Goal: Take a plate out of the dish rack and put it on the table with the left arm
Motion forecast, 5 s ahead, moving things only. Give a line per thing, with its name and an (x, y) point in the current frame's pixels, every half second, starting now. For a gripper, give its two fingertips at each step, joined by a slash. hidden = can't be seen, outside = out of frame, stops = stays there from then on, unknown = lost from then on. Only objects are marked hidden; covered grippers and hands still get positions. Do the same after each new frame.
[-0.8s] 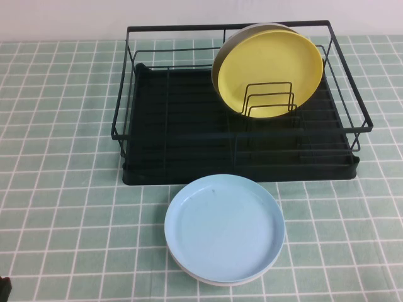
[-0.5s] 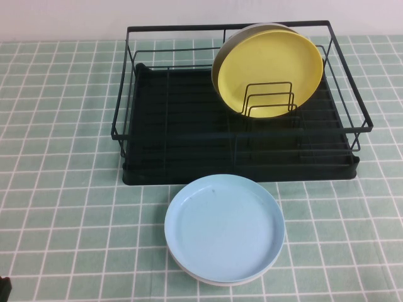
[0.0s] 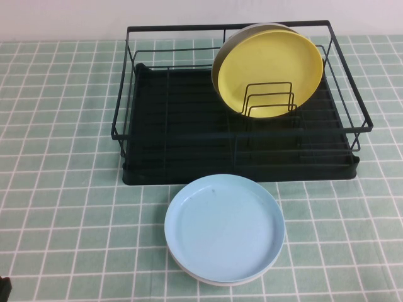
yellow plate: (270, 74) (270, 74) (270, 74) (270, 74) (270, 74) (270, 74) (270, 74) (270, 74) (272, 74) (280, 35) (261, 80)
robot's left gripper: (2, 290)/(2, 290) (1, 289)/(1, 289) outside (0, 232)/(0, 232) (89, 72)/(89, 72) (206, 29)/(219, 46) (226, 38)/(240, 56) (242, 44)/(255, 62) (240, 47)/(252, 61) (243, 17)/(245, 19) (206, 19)/(209, 20)

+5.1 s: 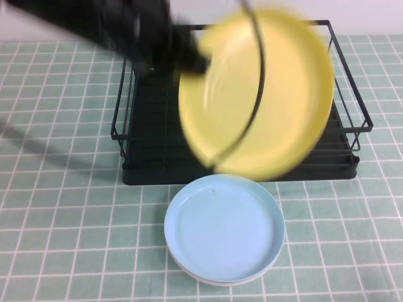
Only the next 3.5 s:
yellow plate: (256, 94) (234, 184) (228, 209) (225, 223) stops
robot's left gripper: (200, 63)/(203, 65) (183, 178)/(186, 179) (185, 187)/(191, 190) (160, 184)/(184, 201) (93, 140)/(94, 141) outside outside outside

